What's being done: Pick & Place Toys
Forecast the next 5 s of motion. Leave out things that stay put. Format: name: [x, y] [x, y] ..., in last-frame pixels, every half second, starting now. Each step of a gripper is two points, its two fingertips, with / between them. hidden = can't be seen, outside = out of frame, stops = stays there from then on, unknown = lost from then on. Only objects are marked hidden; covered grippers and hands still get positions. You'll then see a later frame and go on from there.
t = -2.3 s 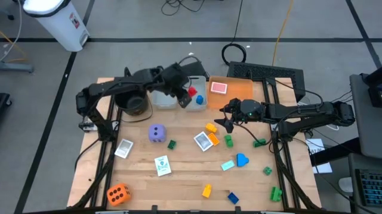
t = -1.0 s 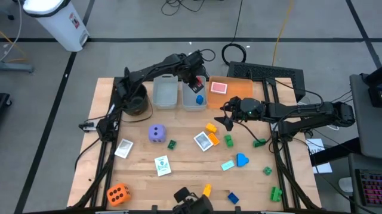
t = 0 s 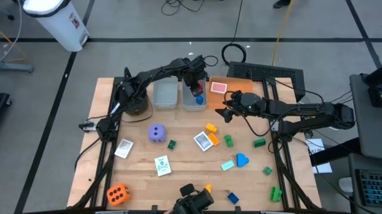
robot's left gripper: [195, 86]/[197, 89] [196, 85]/[197, 88] [195, 87]/[197, 90] [195, 86]/[198, 91] [192, 85]/[196, 91] [198, 74]/[202, 79] [200, 43]/[203, 50] [204, 83]/[205, 89] [191, 107]/[193, 114] [191, 110]/[193, 118] [191, 110]/[193, 118]
robot's right gripper: [215, 110]/[222, 103] [215, 109]/[222, 103] [215, 108]/[222, 103] [215, 108]/[222, 103] [215, 108]/[222, 103] [215, 109]/[222, 103] [215, 110]/[222, 104] [214, 114]/[220, 107] [219, 127]/[225, 117] [226, 137]/[228, 125] [254, 142]/[254, 129]

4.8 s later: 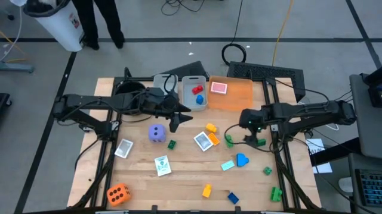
green toy brick: [259, 143] [259, 143] [259, 143] hidden hidden hidden hidden hidden hidden [211, 100] [210, 90]
robot's left gripper: [191, 110]/[193, 118] [191, 111]/[192, 119] [191, 110]/[192, 118] [191, 109]/[192, 116] [190, 109]/[192, 117] [189, 110]/[191, 118] [189, 110]/[191, 118] [189, 107]/[191, 115] [190, 105]/[193, 112] [193, 94]/[196, 100] [206, 91]/[207, 97]
robot's right gripper: [244, 140]/[245, 128] [257, 146]/[256, 132] [259, 149]/[258, 136] [259, 149]/[259, 136] [259, 147]/[259, 139] [258, 145]/[258, 141] [257, 145]/[257, 141] [246, 143]/[247, 139] [219, 125]/[221, 122] [208, 95]/[209, 92] [210, 88]/[210, 86]

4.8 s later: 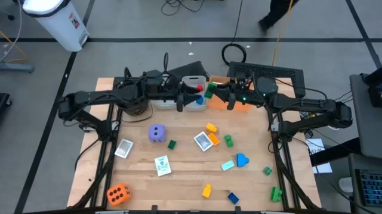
green toy brick: [210, 90] [210, 90] [210, 90] [210, 90] [209, 91] [207, 91] [205, 96] [202, 103] [201, 106] stops
robot's left gripper: [200, 91]/[202, 96] [210, 93]/[210, 99] [213, 93]/[213, 96] [212, 94]/[212, 97] [212, 96]/[212, 99] [210, 94]/[209, 97] [198, 85]/[198, 90] [198, 96]/[197, 100] [200, 103]/[198, 107] stops
robot's right gripper: [210, 88]/[210, 86] [210, 88]/[210, 86] [209, 88]/[210, 86] [209, 88]/[210, 86] [210, 86]/[211, 81] [217, 79]/[216, 74] [213, 86]/[213, 81] [207, 97]/[207, 94] [205, 106]/[206, 103] [203, 112]/[204, 110] [200, 112]/[200, 110]

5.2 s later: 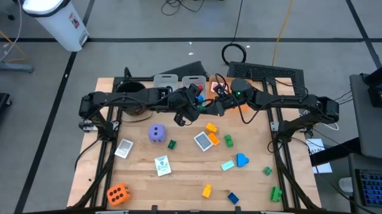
robot's left gripper: [201, 103]/[199, 107] [201, 103]/[199, 107] [204, 101]/[201, 109] [203, 102]/[200, 111] [200, 95]/[200, 106] [202, 100]/[201, 108] [205, 104]/[205, 112] stops

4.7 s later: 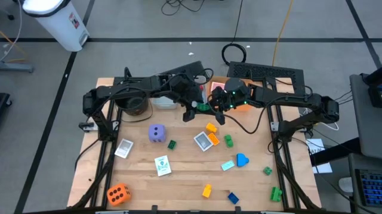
green toy brick: [204, 107] [204, 107] [204, 107] [204, 107] [204, 101] [203, 88] [197, 80] [192, 81] [192, 86] [194, 91] [199, 95]
robot's left gripper: [203, 103]/[203, 113] [203, 105]/[203, 110] [202, 104]/[202, 111] [202, 104]/[202, 110] [202, 101]/[202, 107] [201, 80]/[203, 85] [194, 80]/[198, 84] [190, 81]/[194, 83] [194, 91]/[198, 94] [192, 93]/[196, 97] [195, 95]/[198, 99]
robot's right gripper: [202, 112]/[203, 108] [203, 113]/[203, 108] [203, 112]/[203, 108] [203, 113]/[203, 107] [205, 112]/[206, 103] [215, 98]/[217, 91] [219, 98]/[223, 93] [219, 96]/[222, 92] [218, 98]/[222, 94] stops

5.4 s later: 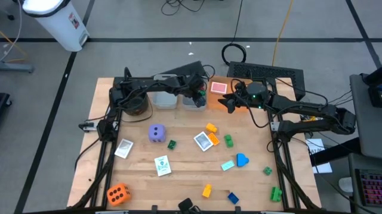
robot's left gripper: [197, 92]/[201, 96] [197, 91]/[201, 96] [196, 85]/[201, 92] [194, 67]/[198, 73] [191, 77]/[193, 82] [187, 99]/[188, 103] [176, 121]/[178, 125] [162, 132]/[164, 137] [152, 130]/[152, 136] [150, 125]/[151, 131] [151, 119]/[152, 130]
robot's right gripper: [218, 100]/[222, 96] [218, 100]/[222, 96] [218, 100]/[222, 96] [218, 100]/[222, 96] [220, 103]/[223, 96] [231, 117]/[232, 109] [225, 130]/[226, 121] [211, 119]/[214, 111] [200, 117]/[204, 109] [195, 116]/[200, 109] [195, 117]/[200, 108]

